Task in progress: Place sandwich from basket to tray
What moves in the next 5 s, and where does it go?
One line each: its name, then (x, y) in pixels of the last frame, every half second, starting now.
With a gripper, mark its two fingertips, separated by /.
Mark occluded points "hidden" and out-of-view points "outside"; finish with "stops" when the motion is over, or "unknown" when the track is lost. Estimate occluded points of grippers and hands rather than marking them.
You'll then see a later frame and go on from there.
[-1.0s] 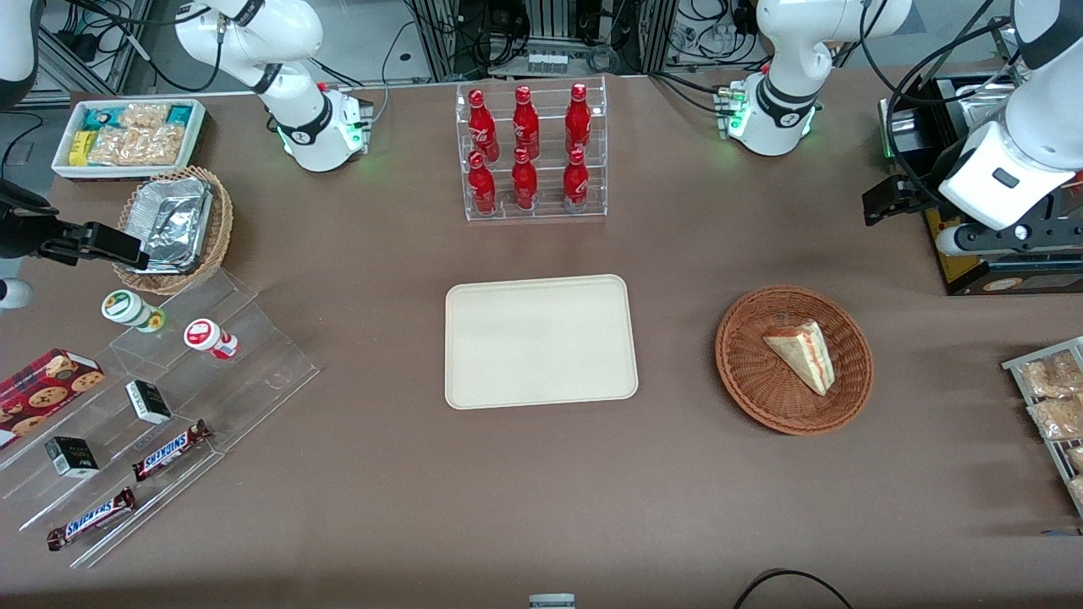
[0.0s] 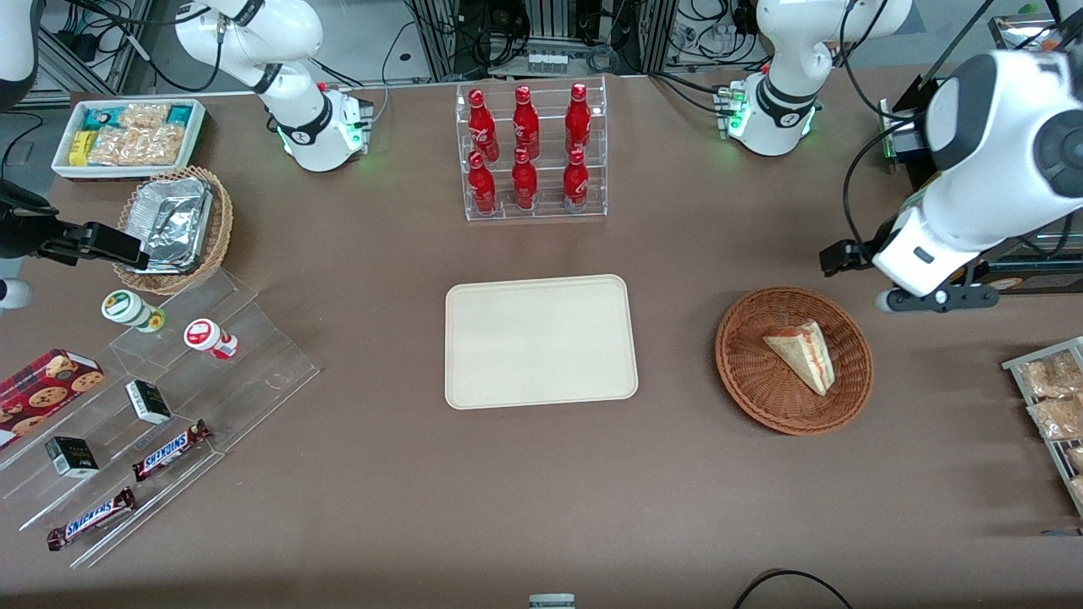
triangular sandwich: (804, 355) (804, 355) (804, 355) (804, 355) (804, 355) (804, 355) (803, 355) (802, 355) (780, 348) (734, 342) (663, 343)
gripper: (830, 270)/(890, 267) (804, 301)/(857, 298) (799, 314)/(848, 304) (796, 335)/(832, 307) (794, 341)/(827, 312) (796, 353)/(828, 323) (798, 351)/(821, 326) (802, 347)/(811, 337) (782, 334)/(788, 330) (732, 323)/(739, 321) (659, 324)/(667, 323)

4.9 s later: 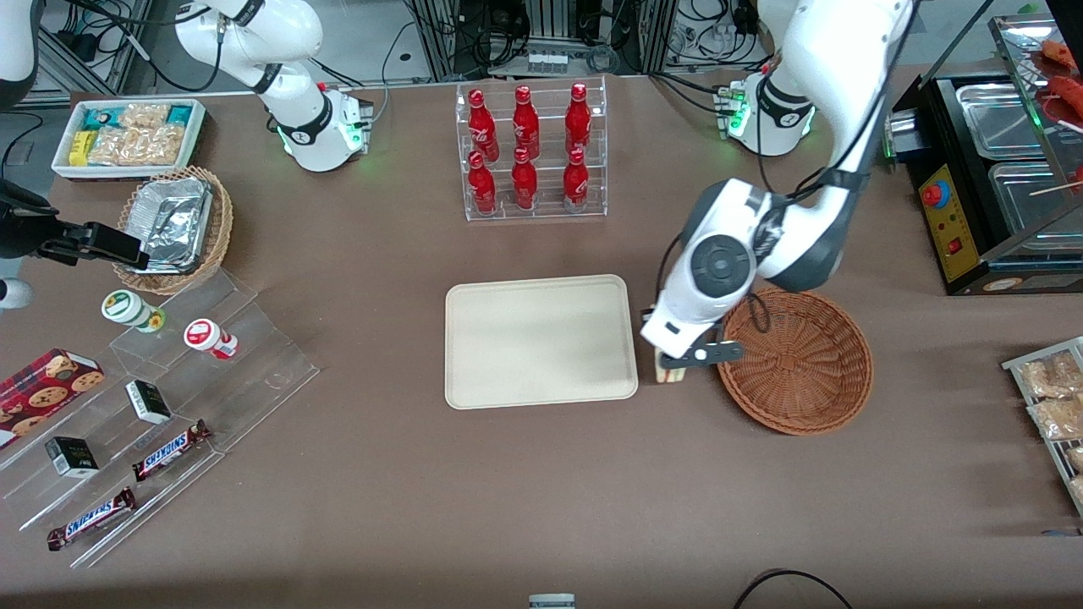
triangular sandwich: (670, 343) (622, 340) (573, 337) (543, 335) stops
gripper: (671, 324)/(679, 323) (600, 325)/(607, 324) (555, 322)/(562, 320) (541, 317)/(548, 315) (535, 321)/(553, 315) (518, 322)/(562, 307) (529, 311)/(578, 298) (596, 322)/(650, 318) (714, 320)/(772, 324) (784, 288)/(846, 294) (855, 242)/(921, 247)

